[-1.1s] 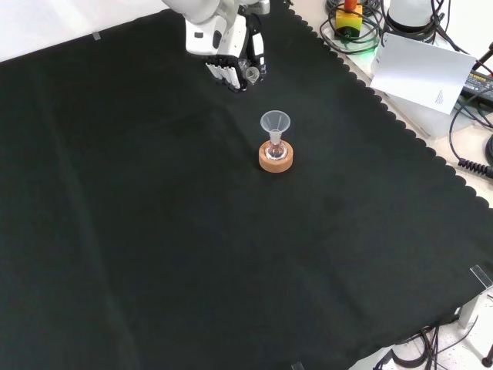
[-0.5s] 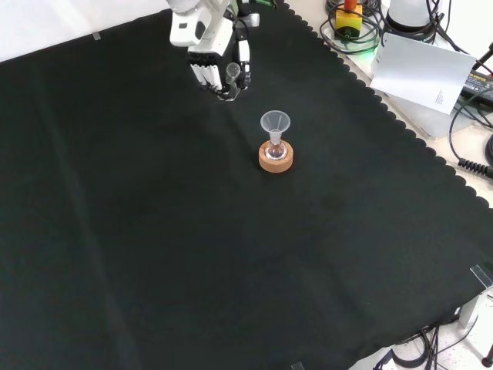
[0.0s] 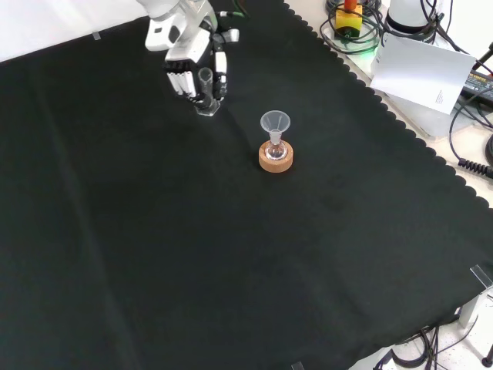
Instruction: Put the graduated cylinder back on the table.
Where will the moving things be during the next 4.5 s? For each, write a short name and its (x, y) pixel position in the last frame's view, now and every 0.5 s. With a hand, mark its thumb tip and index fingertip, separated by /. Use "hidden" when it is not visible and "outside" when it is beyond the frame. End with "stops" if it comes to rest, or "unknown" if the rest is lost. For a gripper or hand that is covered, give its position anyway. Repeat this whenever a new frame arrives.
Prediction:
clear graduated cylinder: (206, 93) (180, 109) (165, 123) (159, 131) (159, 133) (160, 133) (158, 134) stops
white five-fingered robot hand: (218, 97)/(200, 102) (192, 113)/(173, 117) (176, 127)/(156, 131) (170, 136)/(151, 140) (169, 140)/(150, 143) (172, 141)/(151, 146) (171, 137)/(144, 145) (169, 128)/(132, 137) (166, 108)/(120, 112) (166, 82)/(116, 82)

